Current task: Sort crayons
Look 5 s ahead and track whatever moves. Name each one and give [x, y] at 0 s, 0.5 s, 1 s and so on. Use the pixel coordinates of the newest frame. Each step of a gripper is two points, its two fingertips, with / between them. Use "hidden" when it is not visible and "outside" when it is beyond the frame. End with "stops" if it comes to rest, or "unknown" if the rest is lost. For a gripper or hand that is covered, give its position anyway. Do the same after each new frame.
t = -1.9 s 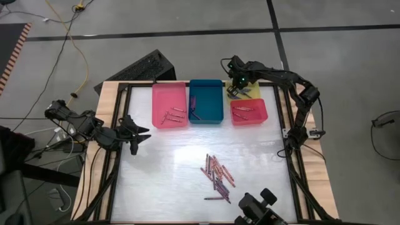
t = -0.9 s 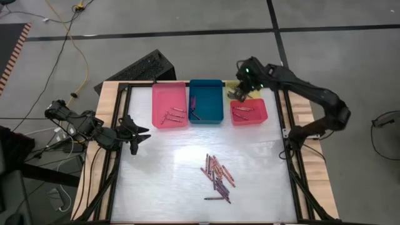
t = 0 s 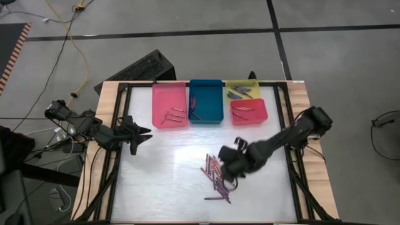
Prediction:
robot's right gripper: [225, 160]/[226, 157] [222, 170]/[224, 168] [226, 174]/[227, 171] [225, 174]/[227, 172] [227, 178]/[229, 175] [230, 180]/[231, 177] [230, 181]/[232, 177] [230, 174]/[234, 168] [229, 173]/[233, 167] stops

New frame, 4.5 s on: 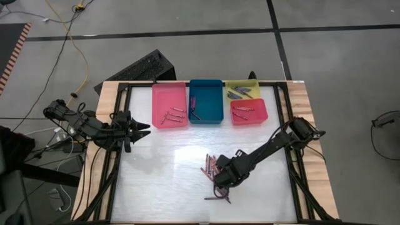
robot's right gripper: [229, 171]/[233, 165] [228, 171]/[232, 165] [229, 172]/[233, 166] [230, 172]/[232, 169] [232, 170]/[232, 170] [239, 144]/[239, 144] [249, 117]/[249, 117] [247, 107]/[247, 106] [251, 110]/[251, 110] [249, 109]/[249, 109] [247, 110]/[249, 106]

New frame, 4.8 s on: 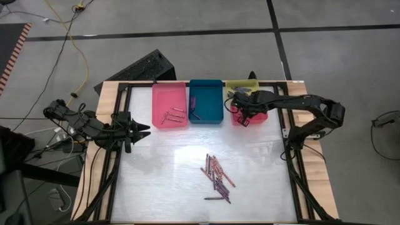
robot's right gripper: [248, 111]/[250, 108] [241, 115]/[243, 111] [228, 143]/[229, 139] [212, 175]/[213, 171] [226, 177]/[228, 173] stops

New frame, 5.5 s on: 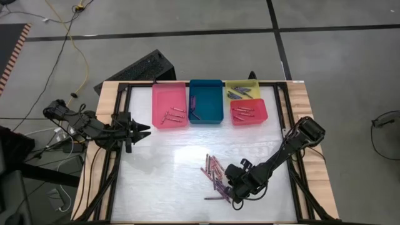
robot's right gripper: [229, 178]/[231, 174] [232, 176]/[233, 174] [233, 175]/[233, 174] [234, 173]/[234, 173] [245, 146]/[245, 146] [246, 116]/[246, 116] [260, 107]/[260, 107] [254, 107]/[254, 107] [249, 107]/[249, 107] [247, 109]/[249, 106] [244, 108]/[247, 105]

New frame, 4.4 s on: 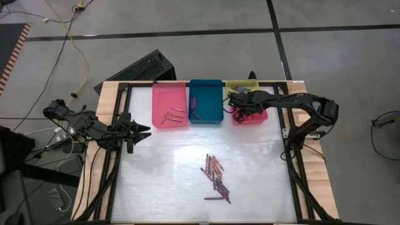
robot's right gripper: [247, 108]/[249, 107] [245, 108]/[247, 105] [236, 123]/[239, 120] [220, 160]/[221, 156] [205, 181]/[206, 177] [196, 188]/[196, 185] [194, 187]/[195, 183] [208, 179]/[209, 175] [217, 175]/[218, 172] [223, 175]/[225, 172] [223, 167]/[225, 163]

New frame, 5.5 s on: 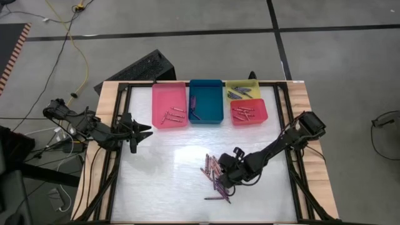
pink crayon: [218, 163] [218, 163] [218, 163] [217, 163] [217, 163] hidden [190, 133] [175, 117] [172, 112] stops
robot's right gripper: [221, 166]/[223, 162] [218, 163]/[220, 160] [219, 163]/[221, 160] [219, 165]/[221, 162] [222, 162]/[222, 162] [217, 154]/[217, 153] [191, 132]/[191, 132] [175, 116]/[175, 116] [172, 108]/[172, 108] stops

